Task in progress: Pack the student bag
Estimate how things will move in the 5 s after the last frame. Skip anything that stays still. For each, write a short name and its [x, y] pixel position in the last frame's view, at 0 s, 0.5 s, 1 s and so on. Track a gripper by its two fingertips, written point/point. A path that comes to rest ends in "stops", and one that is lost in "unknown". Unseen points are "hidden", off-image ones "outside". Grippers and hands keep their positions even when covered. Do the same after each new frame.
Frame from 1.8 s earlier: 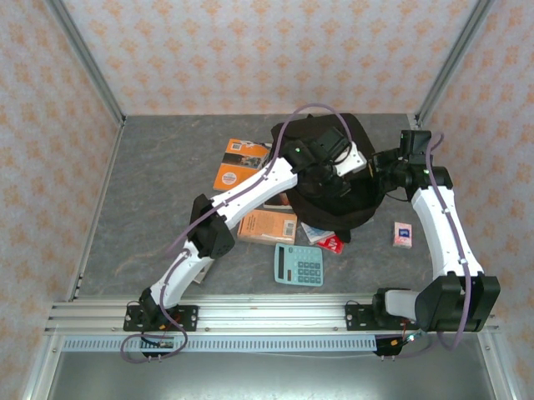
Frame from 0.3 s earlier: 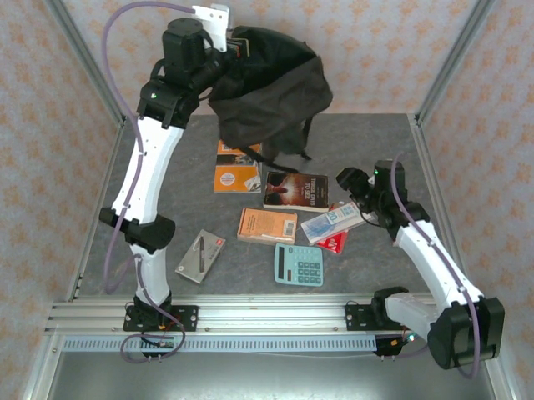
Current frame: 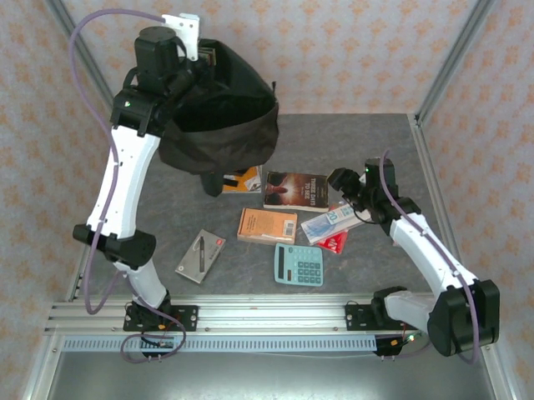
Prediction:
black backpack: [216, 112] [174, 115] [175, 162] [194, 179] stops
teal calculator: [299, 265] [299, 265] [299, 265] [299, 265] [299, 265] [300, 266] [300, 266] [302, 266] [308, 250] [315, 231] [294, 209]
robot's left gripper: [206, 50]/[207, 50] [132, 61]/[132, 60] [153, 116]/[153, 116] [180, 151]/[181, 150] [186, 150]/[186, 150] [186, 150]/[186, 150] [184, 150]/[185, 149] [184, 150]/[185, 149] [184, 150]/[185, 149] [184, 150]/[185, 149] [188, 140]/[188, 139]
robot's right gripper: [332, 178]/[344, 190] [326, 182]/[338, 193] [317, 191]/[330, 201] [303, 205]/[320, 209] [277, 240]/[295, 238] [277, 254]/[293, 252] [275, 262]/[290, 260] [283, 265]/[289, 263] [290, 256]/[293, 255] [303, 233]/[303, 233] [310, 175]/[310, 175]

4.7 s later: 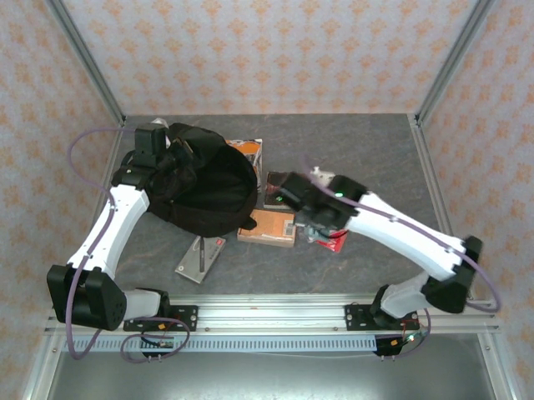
black backpack: [194, 179] [197, 177] [201, 176] [201, 174] [199, 173] [203, 173] [200, 175] stops
teal calculator: [317, 223] [278, 199] [240, 174] hidden hidden [197, 176] [192, 176] stops
pink tissue pack: hidden hidden [402, 235] [402, 235] [402, 235] [402, 235] [402, 235] [402, 235] [396, 239] [385, 245] [375, 251]
robot's left gripper: [185, 149]/[186, 149] [191, 139]/[191, 139] [194, 141]/[194, 141] [198, 140]/[198, 140] [197, 136]/[198, 136] [192, 135]/[192, 135] [187, 146]/[188, 146] [189, 145]/[190, 144] stops
robot's right gripper: [313, 213]/[313, 213] [280, 154]/[280, 155] [240, 149]/[240, 150] [212, 165]/[212, 165] [190, 166]/[201, 176] [210, 166]/[229, 171] [265, 159]/[285, 164] [379, 183]/[404, 204] [393, 209]/[408, 233] [376, 205]/[390, 230] [366, 224]/[384, 249]

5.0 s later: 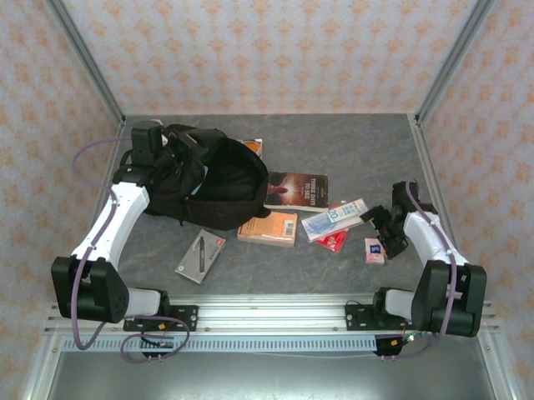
pink tissue pack: [375, 251] [373, 251] [370, 252] [368, 245] [365, 234] [291, 179] [231, 178] [208, 179] stops
robot's left gripper: [192, 143]/[192, 142] [192, 143]/[192, 142] [193, 142]/[193, 142] [193, 142]/[193, 142] [193, 142]/[193, 142] [195, 141]/[195, 141] [201, 135]/[202, 135] [203, 131]/[203, 131] [200, 132]/[200, 132] [190, 136]/[191, 136] [193, 137]/[193, 137]
robot's right gripper: [366, 224]/[383, 249] [369, 231]/[387, 255] [359, 235]/[377, 260] [360, 245]/[377, 263] [365, 240]/[375, 249] [292, 164]/[302, 171] [222, 174]/[232, 180] [187, 168]/[205, 185] [204, 174]/[228, 184] [261, 167]/[286, 175] [339, 191]/[354, 210]

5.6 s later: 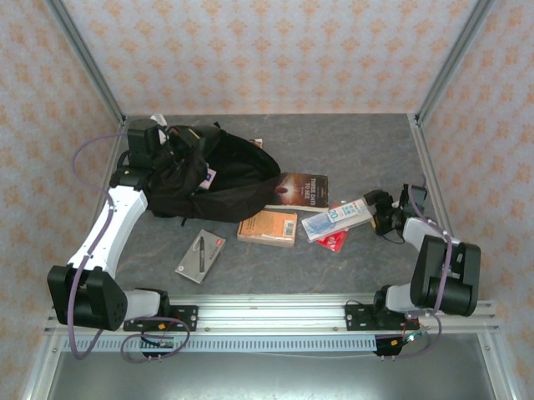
pink tissue pack: [205, 178] [205, 178] [205, 178] [205, 178] [206, 178] [207, 178] [207, 178] [208, 178] [209, 177] [212, 175] [217, 173]
clear ruler set pouch: [337, 221] [335, 220] [340, 217] [355, 214] [325, 175] [295, 136] [280, 149] [276, 164] [276, 166] [272, 157] [277, 150]
robot's right gripper: [366, 199]/[372, 218] [365, 205]/[366, 212] [373, 207]/[373, 207] [386, 201]/[386, 201] [374, 157]/[374, 157] [318, 103]/[318, 103] [286, 116]/[286, 116] [289, 155]/[291, 156] [284, 169]/[289, 173] [285, 157]/[285, 157] [287, 147]/[290, 148]

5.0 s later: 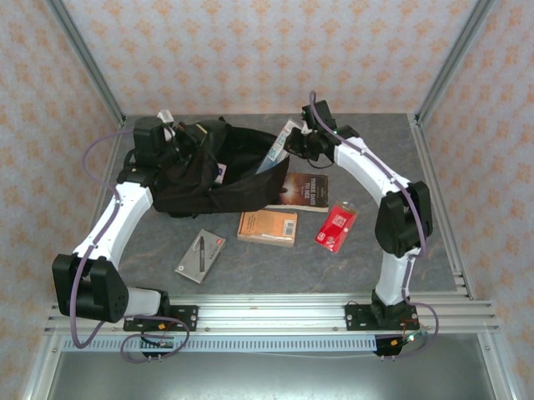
clear ruler set pouch: [277, 150] [276, 144] [271, 142] [257, 142] [235, 142] [224, 150] [215, 161] [216, 159] hidden hidden hidden
robot's left gripper: [204, 132]/[204, 131] [207, 133]/[207, 133] [207, 133]/[207, 133] [211, 127]/[212, 126] [215, 125]/[215, 125] [214, 122]/[215, 122] [213, 123]/[213, 123] [212, 125]/[212, 125] [210, 137]/[210, 137] [213, 137]/[214, 137] [216, 138]/[217, 137]
robot's right gripper: [287, 147]/[290, 148] [286, 144]/[290, 145] [282, 130]/[282, 130] [272, 128]/[272, 128] [248, 134]/[248, 134] [206, 155]/[216, 166] [238, 140]/[255, 152] [283, 178]/[305, 182] [338, 205]/[357, 214] [348, 209]/[359, 224] [348, 208]/[358, 224]

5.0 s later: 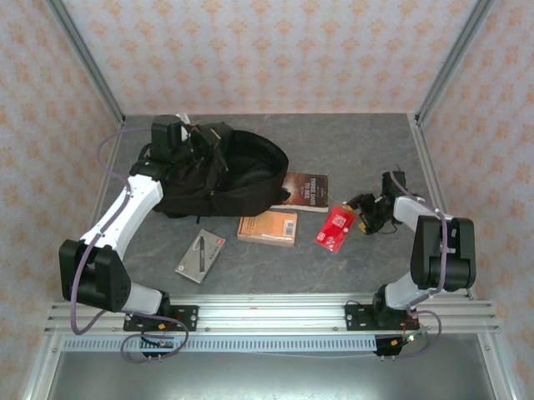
red blister pack: [336, 227] [336, 227] [324, 223] [322, 223] [321, 223] [321, 222] [320, 221] [318, 213] [316, 190] [314, 167] [284, 140]
robot's right gripper: [348, 208]/[358, 224] [348, 208]/[356, 223] [331, 207]/[341, 221] [313, 221]/[327, 233] [342, 208]/[354, 221] [339, 206]/[350, 218] [335, 200]/[343, 210] [327, 206]/[329, 210] [345, 203]/[345, 203] [351, 175]/[351, 175] [297, 125]/[297, 125]

